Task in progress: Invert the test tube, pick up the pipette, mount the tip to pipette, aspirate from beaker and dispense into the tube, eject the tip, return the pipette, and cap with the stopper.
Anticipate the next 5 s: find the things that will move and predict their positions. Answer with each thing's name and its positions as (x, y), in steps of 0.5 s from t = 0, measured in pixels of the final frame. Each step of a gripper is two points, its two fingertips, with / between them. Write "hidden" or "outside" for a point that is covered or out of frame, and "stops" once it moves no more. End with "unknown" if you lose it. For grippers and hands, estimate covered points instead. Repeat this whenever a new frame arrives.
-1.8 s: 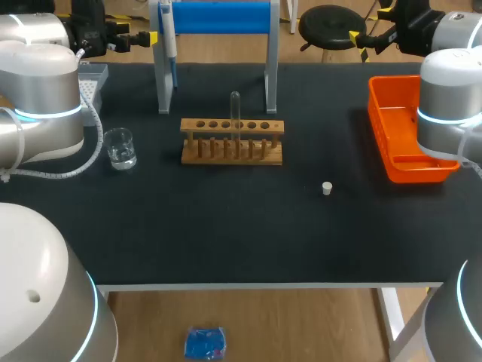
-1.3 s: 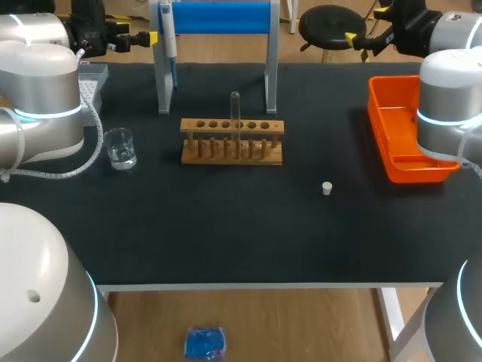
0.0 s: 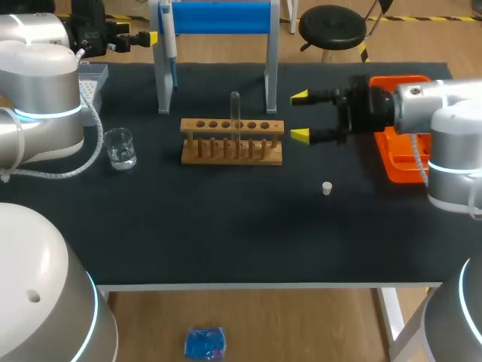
robot's left gripper: (130, 27)/(155, 34) (130, 27)/(155, 34) (147, 26)/(170, 42) (174, 61)/(193, 84) (175, 97)/(195, 119) (173, 101)/(195, 123) stops
robot's right gripper: (289, 132)/(289, 103) (276, 135)/(275, 107) (276, 135)/(275, 106) (276, 135)/(275, 106) (276, 135)/(275, 106) (276, 135)/(275, 106) (276, 135)/(275, 106) (260, 124)/(258, 97) (243, 120)/(241, 94) (234, 120)/(230, 95) (228, 116)/(225, 101)

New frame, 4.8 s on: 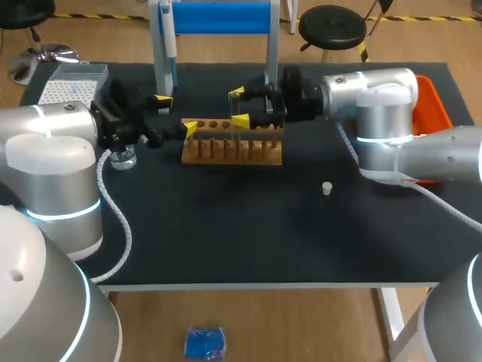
clear glass test tube: (236, 124) (236, 124) (236, 123) (237, 119) (237, 117) (238, 116) (238, 112) (238, 109) (241, 105) (245, 101) (247, 99)
robot's right gripper: (229, 119)/(226, 98) (227, 114)/(225, 104) (227, 110)/(226, 104) (228, 106)/(227, 100) (229, 101)/(229, 96) (229, 101)/(228, 95) (229, 97)/(229, 91) (230, 92)/(230, 86) (232, 88)/(231, 82) (235, 80)/(235, 75) (237, 81)/(236, 75)

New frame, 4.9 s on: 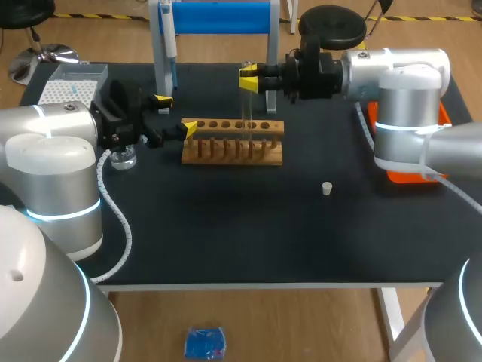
clear glass test tube: (247, 101) (249, 90) (247, 93) (250, 95) (261, 100) (260, 107) stops
robot's left gripper: (173, 102)/(195, 123) (173, 102)/(195, 123) (173, 102)/(195, 123) (173, 102)/(195, 123) (173, 102)/(195, 123) (173, 102)/(195, 123) (173, 102)/(195, 123) (178, 97)/(199, 120) (189, 91)/(206, 127) (186, 89)/(194, 133) (210, 94)/(213, 138)
robot's right gripper: (236, 81)/(236, 75) (236, 66)/(237, 63) (231, 62)/(233, 64) (231, 64)/(233, 71) (244, 68)/(243, 76) (244, 75)/(244, 82) stops

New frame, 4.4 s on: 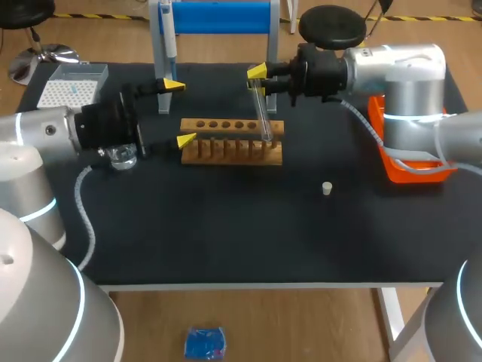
robot's left gripper: (185, 89)/(195, 132) (205, 93)/(208, 137) (221, 97)/(224, 138) (226, 97)/(227, 136) (256, 98)/(250, 131) (273, 98)/(268, 132) (278, 105)/(275, 135) (279, 109)/(276, 129) (278, 110)/(275, 129) (277, 117)/(276, 125) (279, 117)/(277, 124)

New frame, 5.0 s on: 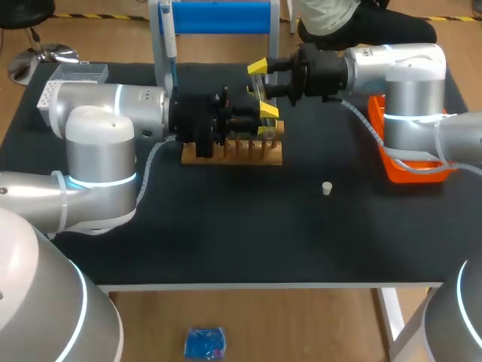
clear glass test tube: (263, 103) (263, 102) (262, 102) (262, 102) (262, 102) (262, 102) (262, 102) (262, 102) (262, 100) (260, 88) (259, 87)
robot's left gripper: (279, 117)/(277, 124) (279, 117)/(277, 124) (279, 117)/(277, 124) (279, 117)/(277, 124) (279, 117)/(277, 124) (279, 117)/(277, 124) (279, 117)/(277, 124) (279, 117)/(277, 124) (279, 117)/(277, 124) (274, 95)/(274, 104) (271, 85)/(271, 95)
robot's right gripper: (245, 71)/(245, 87) (246, 62)/(244, 95) (274, 56)/(269, 78) (306, 87)/(299, 89) (300, 111)/(296, 93) (302, 123)/(297, 97) (303, 128)/(297, 102) stops

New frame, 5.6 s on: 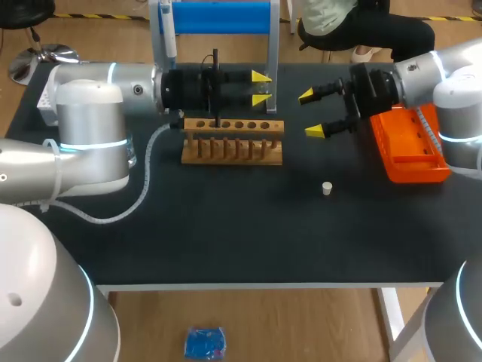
clear glass test tube: (258, 87) (255, 88) (249, 90) (246, 92) (244, 88) (242, 87) (242, 88) (241, 91) (240, 94) (239, 98) (239, 100)
robot's left gripper: (272, 83)/(272, 93) (270, 75)/(271, 85) (264, 68)/(266, 77) (256, 67)/(259, 74) (252, 62)/(255, 68) (250, 61)/(252, 67) (249, 62)/(252, 68) (248, 65)/(251, 71) (247, 68)/(250, 73) (246, 72)/(249, 77) (246, 76)/(249, 81)

